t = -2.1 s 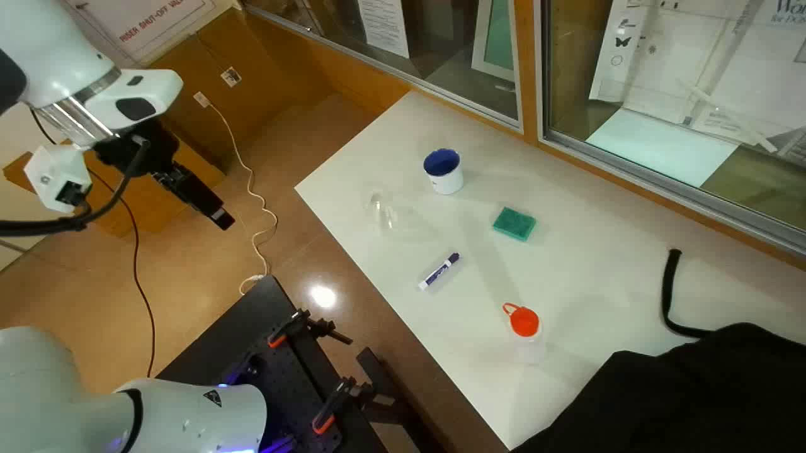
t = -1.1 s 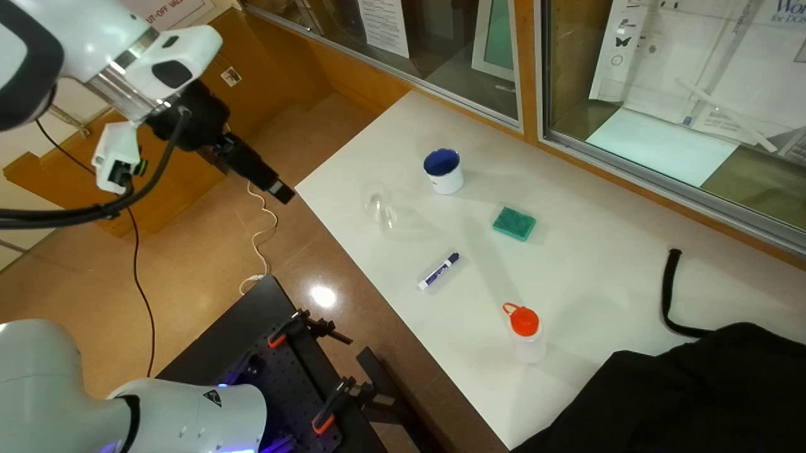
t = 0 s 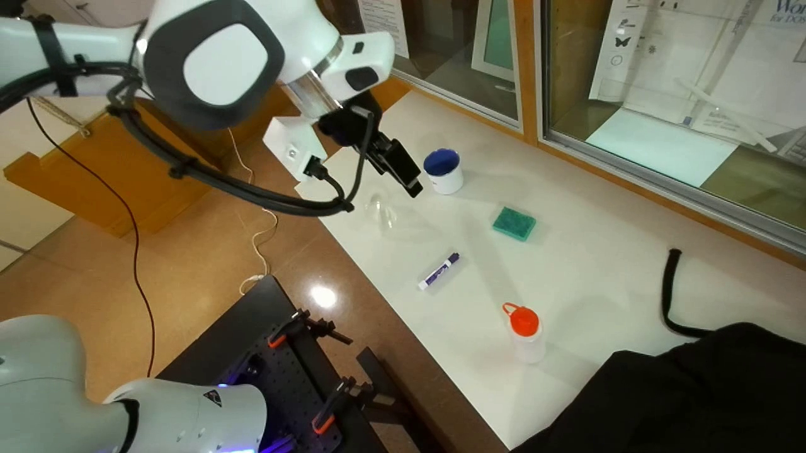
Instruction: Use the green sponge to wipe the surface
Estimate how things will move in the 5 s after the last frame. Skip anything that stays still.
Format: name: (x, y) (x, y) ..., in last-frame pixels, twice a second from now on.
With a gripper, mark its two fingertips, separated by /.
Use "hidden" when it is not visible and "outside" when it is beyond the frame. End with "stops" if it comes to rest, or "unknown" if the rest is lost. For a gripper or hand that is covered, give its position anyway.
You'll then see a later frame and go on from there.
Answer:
green sponge: (514, 224) (514, 224) (514, 224) (514, 224) (514, 224) (514, 224) (514, 223) (515, 219) (505, 207) (463, 172) (397, 138)
gripper: (418, 190)/(388, 171) (461, 205)/(428, 184) (496, 201)/(464, 182) (506, 206)/(475, 187) (518, 226)/(491, 205) (529, 229)/(503, 207) (531, 228)/(510, 210) (527, 221)/(520, 215) (521, 210)/(519, 208) (476, 171)/(474, 170) (399, 129)/(396, 129)

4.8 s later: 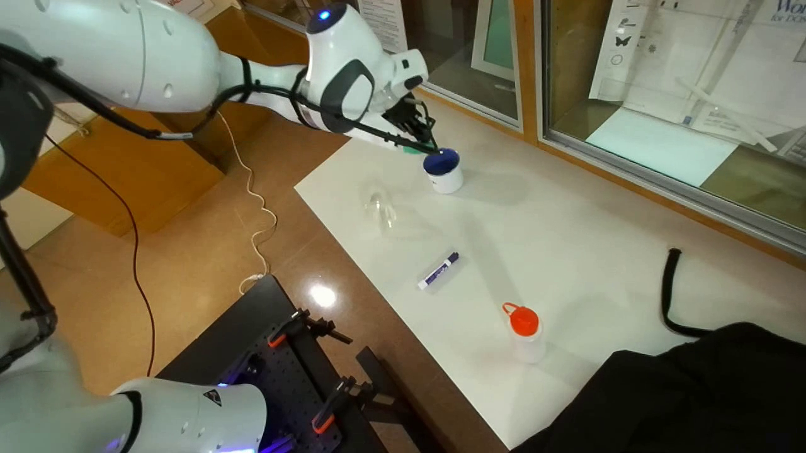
green sponge: (418, 142) (366, 133) (366, 140) (371, 149) (374, 159) (366, 173) (356, 177) (348, 179) (351, 177) (368, 173) (384, 172)
gripper: (427, 140)/(424, 140) (371, 129)/(369, 129) (369, 135)/(366, 135) (376, 143)/(373, 143) (381, 152)/(379, 152) (371, 166)/(368, 166) (360, 174)/(357, 174) (341, 178)/(338, 179) (353, 178)/(350, 178) (371, 175)/(369, 175) (393, 173)/(390, 174)

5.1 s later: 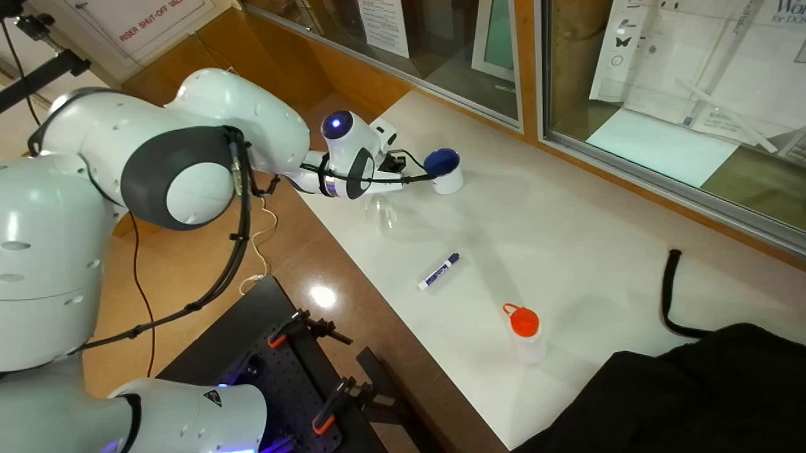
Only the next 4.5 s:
green sponge: (388, 172) (375, 172) (364, 177) (350, 184) (357, 168) (381, 160) (401, 167) (407, 172) stops
gripper: (395, 173)/(393, 173) (381, 167)/(378, 168) (373, 176)/(370, 177) (352, 184)/(349, 184) (356, 169)/(353, 169) (387, 150)/(384, 151) (405, 153)/(392, 154) (409, 151)/(382, 154) (395, 156)/(368, 159) unknown

